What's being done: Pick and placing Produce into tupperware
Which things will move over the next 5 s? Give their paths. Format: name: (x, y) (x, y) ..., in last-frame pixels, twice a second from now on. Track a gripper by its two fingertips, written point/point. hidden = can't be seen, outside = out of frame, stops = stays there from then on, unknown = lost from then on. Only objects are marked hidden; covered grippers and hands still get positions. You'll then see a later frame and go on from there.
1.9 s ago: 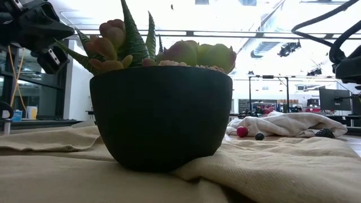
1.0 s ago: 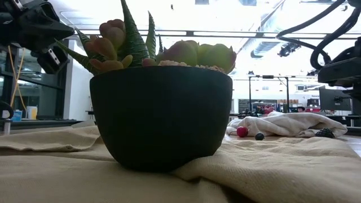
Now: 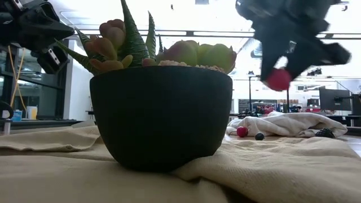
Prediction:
robot's right gripper: (265, 82)/(278, 90) (226, 67)/(236, 74) (211, 66)/(219, 72) (214, 75)/(219, 79) (204, 90)/(209, 94) (193, 95)/(198, 99) (195, 100)/(200, 103) (195, 100)/(200, 103) (194, 100)/(200, 103) (213, 104)/(218, 106) (215, 78)/(221, 81)

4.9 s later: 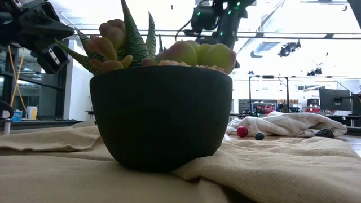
blackberry: (325, 134) (325, 134) (325, 134) (325, 134) (325, 134) (325, 134) (325, 134) (325, 134) (325, 134) (325, 134) (314, 129)
robot's right gripper: (212, 84)/(218, 87) (232, 65)/(238, 67) (266, 77)/(274, 81) (302, 91)/(308, 96) (315, 106)/(316, 109) (325, 119)/(323, 120) (334, 131)/(332, 131) (326, 131)/(324, 132) (326, 136)/(324, 136) (325, 136)/(324, 136) (318, 133)/(318, 133)

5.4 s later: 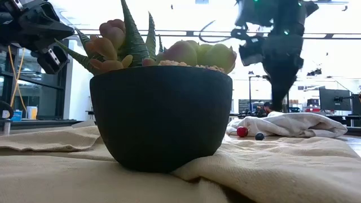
robot's right gripper: (276, 107)/(277, 108) (225, 76)/(227, 79) (208, 69)/(211, 72) (199, 87)/(202, 89) (203, 104)/(206, 106) (200, 106)/(205, 108) (200, 103)/(204, 106) (203, 80)/(207, 83) (222, 84)/(225, 87) (249, 88)/(250, 92) (258, 93)/(256, 97)

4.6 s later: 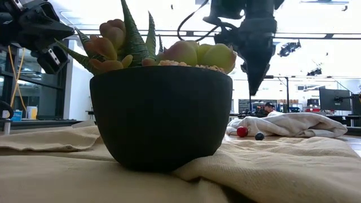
robot's right gripper: (254, 91)/(254, 94) (257, 93)/(255, 97) (256, 95)/(255, 99) (259, 110)/(264, 113) (250, 120)/(260, 122) (250, 121)/(262, 123) (255, 106)/(265, 107) (287, 69)/(288, 76) (301, 56)/(295, 67) (331, 88)/(314, 93) (308, 109)/(298, 109)

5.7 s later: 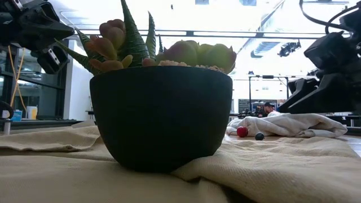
robot's right gripper: (288, 112)/(279, 111) (276, 121)/(268, 120) (269, 124)/(261, 123) (265, 127)/(258, 126) (264, 131)/(257, 129) (265, 134)/(258, 133) (261, 137)/(254, 136) (262, 140)/(255, 138) (260, 140)/(253, 138) stops

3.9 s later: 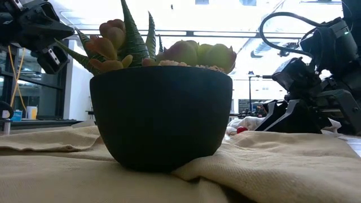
robot's right gripper: (260, 140)/(253, 138) (259, 140)/(255, 139) (258, 140)/(256, 139) (256, 136)/(254, 136) (229, 110)/(228, 111) (201, 81)/(201, 82) (202, 69)/(202, 71) (207, 61)/(207, 63) (210, 69)/(211, 71) (196, 89)/(197, 90) (199, 104)/(201, 105)

